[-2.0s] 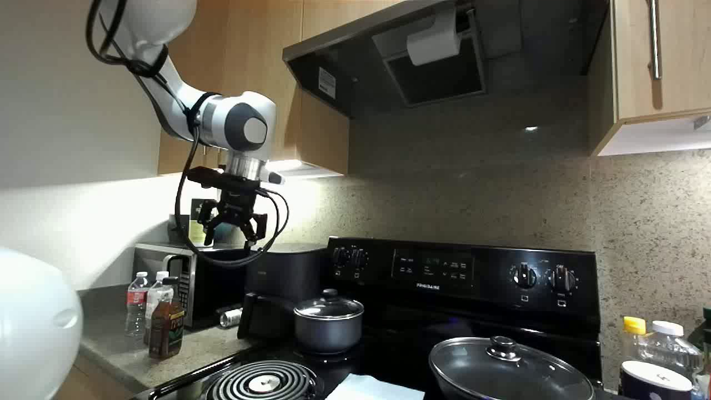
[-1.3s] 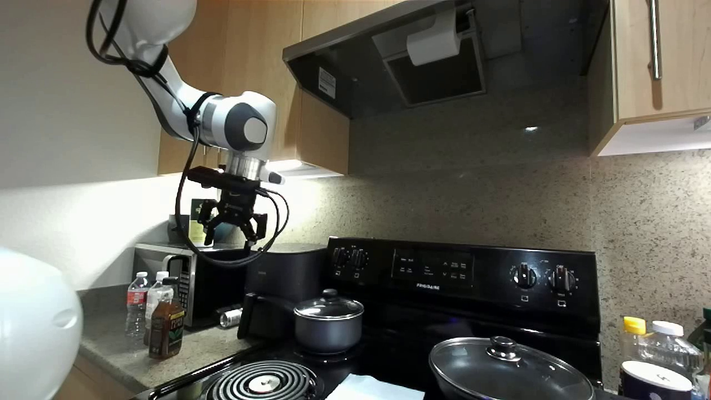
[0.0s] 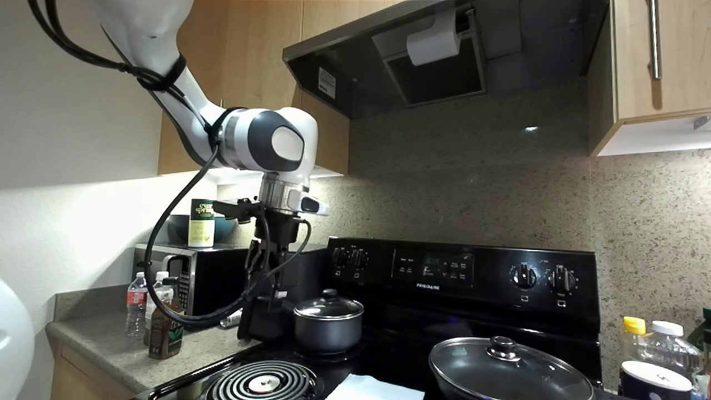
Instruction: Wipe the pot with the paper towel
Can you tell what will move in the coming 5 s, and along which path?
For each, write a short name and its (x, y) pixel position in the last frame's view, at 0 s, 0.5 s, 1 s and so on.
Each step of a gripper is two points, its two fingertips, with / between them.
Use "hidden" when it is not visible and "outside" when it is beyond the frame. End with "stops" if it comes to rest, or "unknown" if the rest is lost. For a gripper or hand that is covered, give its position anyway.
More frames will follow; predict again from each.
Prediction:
white paper towel: (372, 394) (372, 394) (372, 394) (372, 394) (372, 394) (372, 394) (373, 395) (377, 396) (378, 395) (373, 385) (368, 376)
gripper: (274, 311)/(254, 297) (275, 319)/(258, 304) (311, 359)/(301, 342) outside/(316, 384) outside outside outside outside outside (374, 381)/(374, 380) (366, 351)/(366, 349)

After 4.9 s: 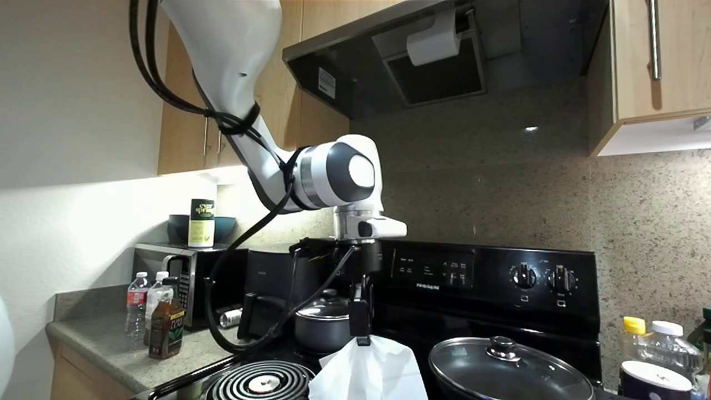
white paper towel: (368, 377) (370, 371) (373, 365) (389, 358) (414, 355) (440, 339) (480, 321) (509, 324) (537, 341) (595, 373) (605, 375)
gripper: (366, 350)/(366, 349) (374, 326)/(374, 324) (372, 327)/(372, 325) (389, 327)/(390, 326) (428, 319)/(429, 317) (431, 312)/(432, 310) (485, 285)/(487, 284) (497, 289)/(499, 287) (531, 303)/(533, 302) (596, 342)/(599, 340) (607, 340)/(611, 339)

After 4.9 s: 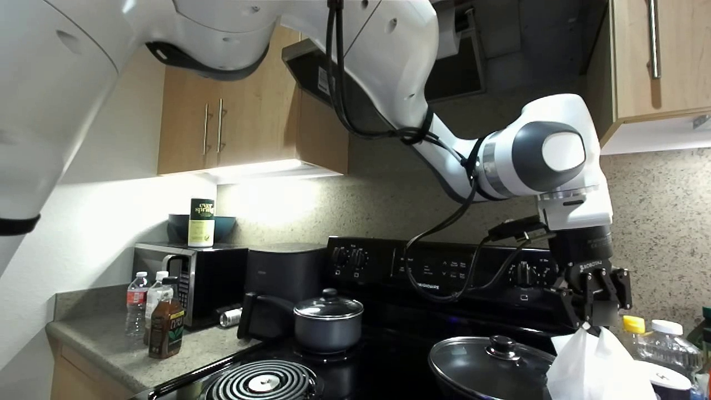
white paper towel: (599, 374) (624, 377) (625, 386) (624, 396) (656, 397) (683, 397) hidden hidden hidden (631, 379) (605, 384)
gripper: (599, 341)/(602, 340) (625, 343)/(629, 341) (623, 386)/(626, 385) outside outside outside outside outside (649, 334)/(653, 333) (612, 353)/(616, 353) (558, 355)/(562, 355)

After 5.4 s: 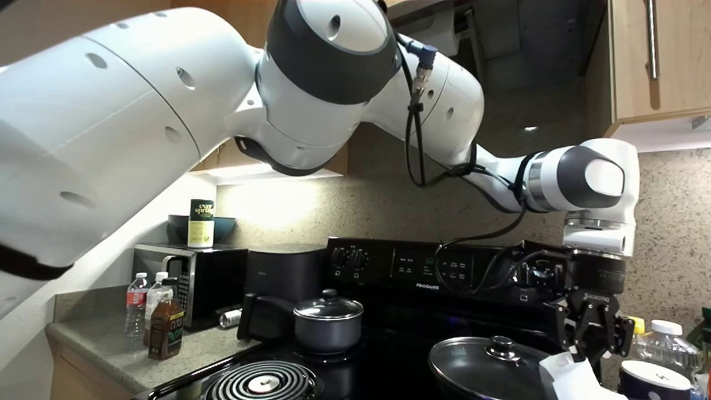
white paper towel: (585, 388) (598, 389) (600, 395) (615, 397) (652, 398) hidden (708, 353) (677, 313) (646, 294) (630, 322) (617, 366)
gripper: (581, 372)/(585, 373) (620, 383)/(624, 383) outside outside outside outside outside (694, 273)/(699, 271) (631, 257)/(634, 256) (608, 277)/(611, 276) (615, 333)/(619, 332)

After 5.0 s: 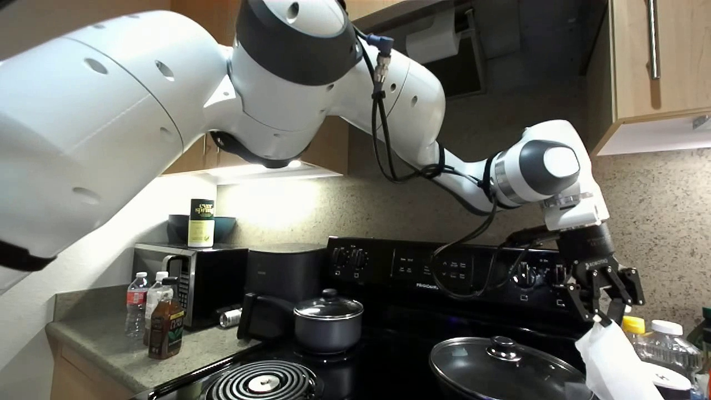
white paper towel: (617, 366) (610, 382) (605, 388) (606, 394) (607, 395) (616, 357) (596, 316) (560, 279) (587, 332) (613, 386) (610, 392)
gripper: (615, 333)/(619, 332) (610, 361)/(613, 361) (599, 369)/(603, 369) (611, 392)/(614, 392) (615, 396)/(619, 395) (620, 348)/(623, 347) (600, 260)/(602, 258) (558, 245)/(560, 243) (592, 299)/(594, 297) (626, 367)/(628, 366) (619, 366)/(620, 365)

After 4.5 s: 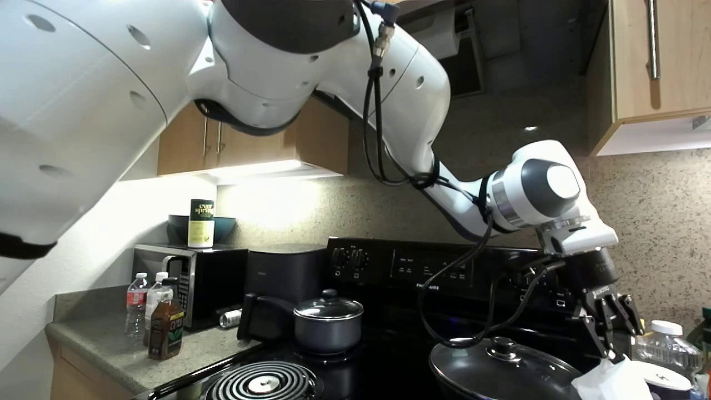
white paper towel: (614, 390) (609, 392) (604, 395) (601, 397) (605, 398) (610, 396) (609, 379) (592, 356) (573, 332) (551, 312) (512, 342)
gripper: (627, 370)/(629, 369) (617, 365)/(619, 363) (604, 378)/(605, 377) outside outside (614, 395)/(616, 394) (621, 365)/(623, 364) (595, 280)/(596, 279) (570, 262)/(571, 260) (548, 280)/(549, 279) (498, 322)/(499, 321)

